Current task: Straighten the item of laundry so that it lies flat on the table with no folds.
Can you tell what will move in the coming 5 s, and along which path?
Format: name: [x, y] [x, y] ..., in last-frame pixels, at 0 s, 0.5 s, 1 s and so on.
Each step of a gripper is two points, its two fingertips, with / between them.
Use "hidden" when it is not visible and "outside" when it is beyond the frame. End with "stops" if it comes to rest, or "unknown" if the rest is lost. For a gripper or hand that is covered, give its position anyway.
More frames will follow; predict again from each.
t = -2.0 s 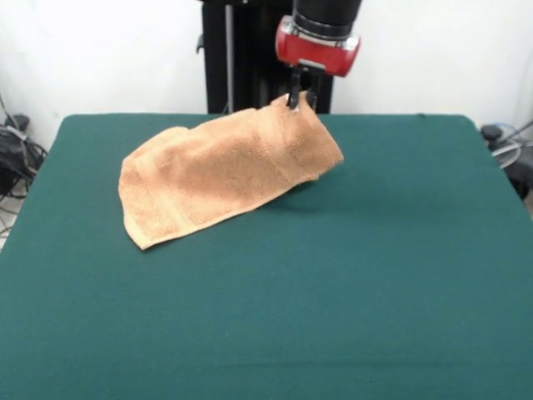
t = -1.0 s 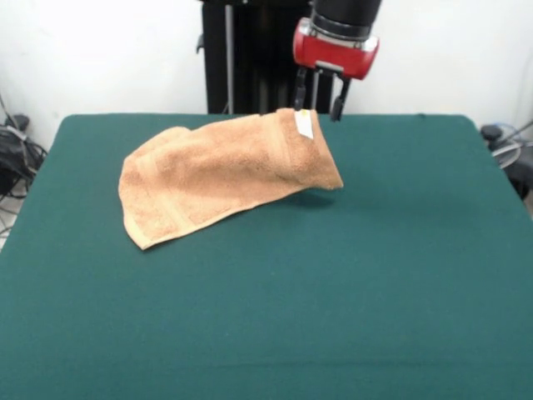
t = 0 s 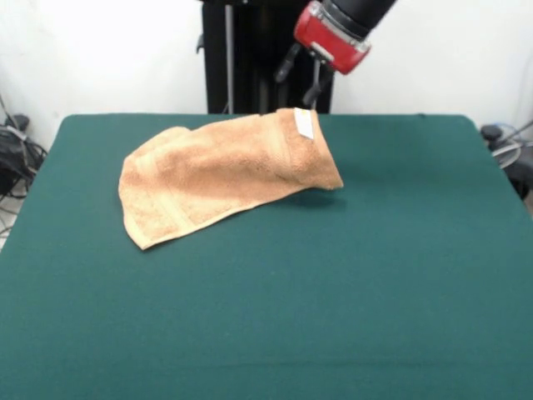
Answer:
gripper: [307, 101]/[285, 85] [249, 73]/[232, 50] [225, 55]/[210, 31] [230, 54]/[215, 31] [232, 56]/[217, 32] [246, 58]/[231, 35] [259, 59]/[243, 37] [272, 65]/[255, 44] [303, 81]/[285, 62] [355, 64]/[335, 47] [363, 72]/[341, 56]

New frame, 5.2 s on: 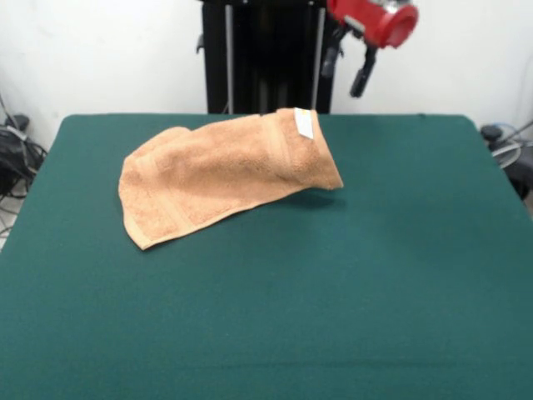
gripper: [348, 94]/[326, 78] [298, 112]/[278, 96] [307, 116]/[287, 100] [321, 126]/[301, 109] [316, 128]/[296, 111] [322, 129]/[303, 113] [329, 122]/[308, 106] [317, 115]/[295, 101] [326, 131]/[302, 118] [345, 139]/[320, 126] [352, 153]/[327, 140]

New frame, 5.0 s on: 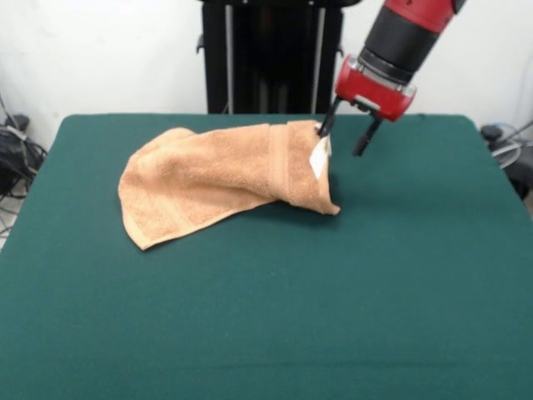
orange towel: [222, 177] [222, 177] [222, 178] [222, 178] [222, 178] [222, 178] [222, 176] [221, 176] [220, 173] [213, 171] [211, 171]
gripper: [353, 151]/[327, 138] [346, 158]/[321, 145] [335, 157]/[309, 144] [311, 157]/[285, 143] [318, 163]/[291, 150] [331, 171]/[304, 159] [332, 164]/[306, 152] [322, 165]/[297, 152] [284, 147]/[260, 131] [246, 126]/[225, 105] [238, 126]/[217, 105]

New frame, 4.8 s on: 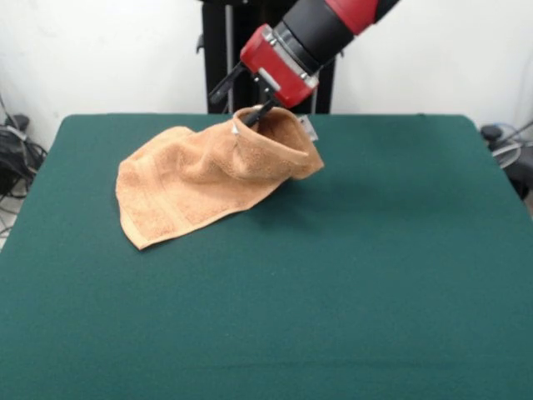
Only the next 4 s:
orange towel: [211, 170] [212, 173] [212, 176] [213, 179] stops
gripper: [240, 125]/[218, 104] [242, 138]/[220, 119] [250, 153]/[226, 135] [269, 166]/[245, 150] [288, 169]/[264, 155] [292, 166]/[268, 152] [294, 168]/[270, 154] [284, 180]/[259, 166] [270, 189]/[244, 174]

